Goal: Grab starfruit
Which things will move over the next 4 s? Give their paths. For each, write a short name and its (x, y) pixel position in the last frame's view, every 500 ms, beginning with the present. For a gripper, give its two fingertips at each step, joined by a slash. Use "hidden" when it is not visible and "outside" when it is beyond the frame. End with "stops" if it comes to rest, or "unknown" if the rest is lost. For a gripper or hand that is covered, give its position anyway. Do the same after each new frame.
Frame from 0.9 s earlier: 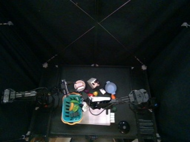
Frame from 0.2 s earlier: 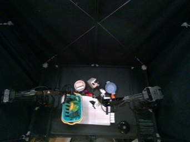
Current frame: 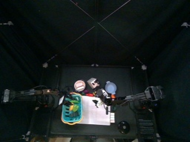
robot's left gripper: (74, 99)/(73, 105) (71, 96)/(73, 99) (70, 100)/(74, 103) (71, 103)/(76, 106) (72, 102)/(77, 106) (75, 104)/(80, 109) (75, 105)/(79, 109) (76, 106)/(80, 110) (76, 106)/(80, 110)
robot's right gripper: (92, 101)/(96, 96) (98, 100)/(102, 95) (99, 98)/(103, 94) stops

